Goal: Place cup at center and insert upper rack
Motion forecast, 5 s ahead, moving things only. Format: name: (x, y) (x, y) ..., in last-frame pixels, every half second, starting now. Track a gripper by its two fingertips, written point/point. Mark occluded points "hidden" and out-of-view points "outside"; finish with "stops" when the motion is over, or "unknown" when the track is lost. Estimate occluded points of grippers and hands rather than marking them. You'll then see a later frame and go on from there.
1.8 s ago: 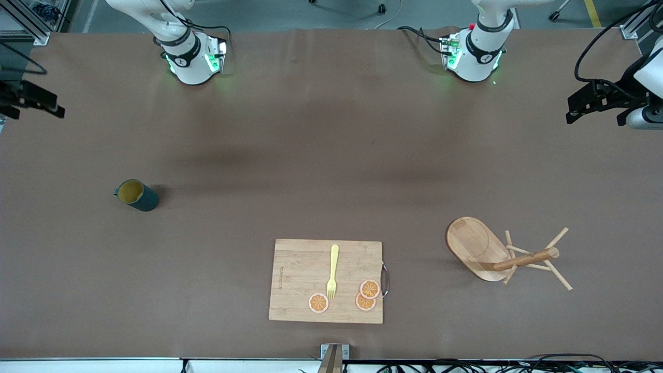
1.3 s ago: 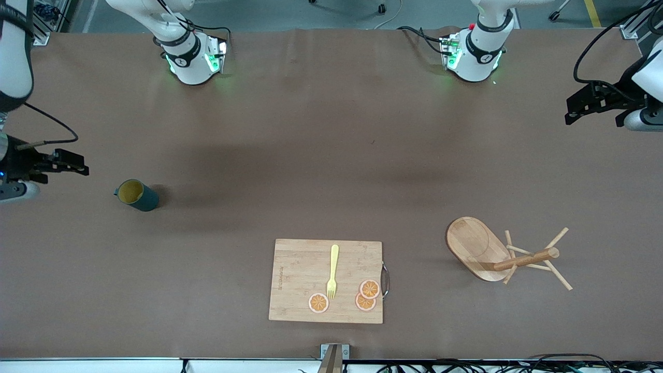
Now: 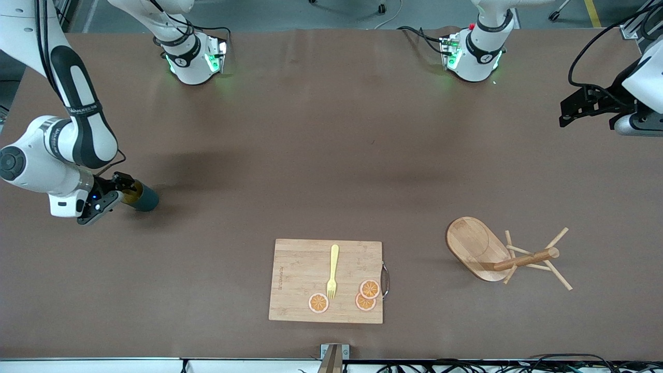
teal mug with yellow interior: (137, 195) (138, 194) (145, 192) (173, 188) (233, 180) (289, 170) (327, 168) (341, 168) stops
robot's left gripper: (562, 124)/(608, 126) (562, 124)/(608, 127) (566, 125)/(613, 127) (575, 126)/(621, 126) (578, 126)/(624, 126) (568, 129)/(614, 130) (555, 138)/(600, 141) (543, 141)/(587, 141) (468, 143)/(508, 136) (405, 144)/(436, 127) (374, 140)/(403, 122)
robot's right gripper: (109, 207)/(132, 189) (117, 205)/(134, 191) (129, 197)/(130, 196) (150, 195)/(152, 194) (219, 181)/(220, 180) (276, 168)/(278, 168) (312, 167)/(314, 167) (329, 166)/(330, 166) (331, 164)/(333, 164) (331, 165)/(334, 165) (319, 170)/(341, 171)

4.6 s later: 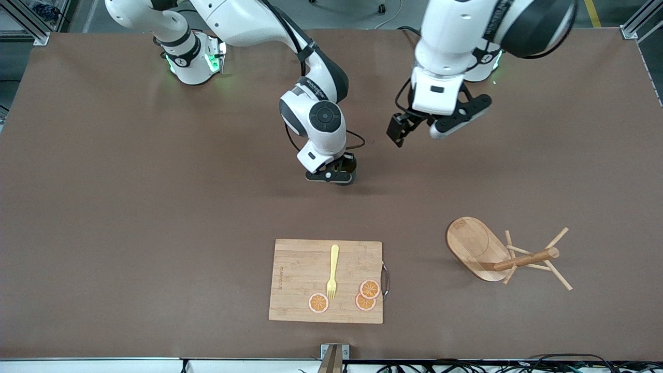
robot's left gripper: (398, 144)/(428, 127) (372, 139)/(401, 122) (357, 138)/(382, 119) (331, 135)/(354, 118) (317, 152)/(337, 135) (318, 157)/(334, 141) (322, 162)/(335, 148) (324, 165)/(335, 153) (326, 166)/(337, 156) (332, 165)/(337, 159) (330, 166)/(334, 162)
robot's right gripper: (329, 166)/(335, 166) (317, 171)/(342, 171) (286, 176)/(316, 172) (213, 187)/(244, 178) (119, 178)/(156, 175) (58, 177)/(95, 180) (49, 174)/(87, 177) (47, 166)/(86, 169) (38, 152)/(78, 154) (27, 126)/(68, 128) (20, 107)/(63, 109)

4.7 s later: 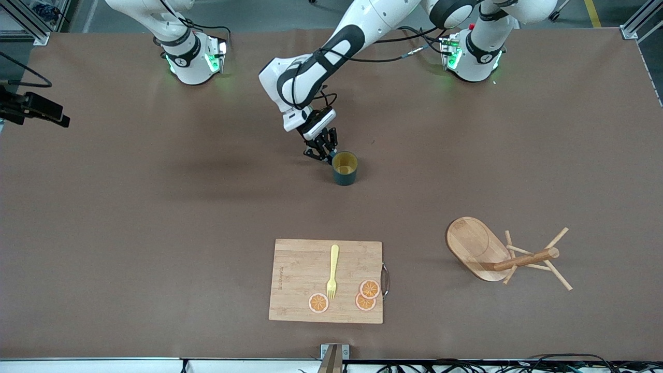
teal mug with yellow interior: (345, 168) (344, 171) (369, 171) (415, 185) (454, 202) (475, 218) (485, 232) (495, 239) (502, 245) (507, 249) (508, 250)
robot's left gripper: (332, 164)/(337, 160) (330, 166)/(334, 162) (349, 165)/(353, 160) (398, 176)/(401, 168) (447, 194)/(449, 186) (476, 212)/(477, 204) (489, 228)/(489, 220) (497, 235)/(497, 227) (508, 241)/(506, 233) (517, 245)/(515, 237) (516, 245)/(514, 238)
robot's right gripper: (25, 120)/(67, 122) (16, 102)/(59, 104) (15, 100)/(58, 103) (16, 101)/(59, 103) (18, 102)/(62, 101) stops

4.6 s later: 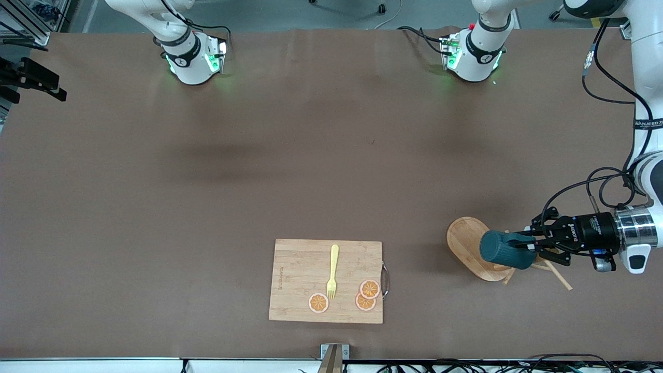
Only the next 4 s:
robot's left gripper: (516, 245)/(515, 237) (516, 245)/(514, 238) (518, 253)/(514, 231) (525, 241)/(523, 208) (491, 203)/(520, 185) (533, 165)/(574, 154) (579, 125)/(626, 118) (568, 103)/(613, 99) (558, 101)/(603, 99)

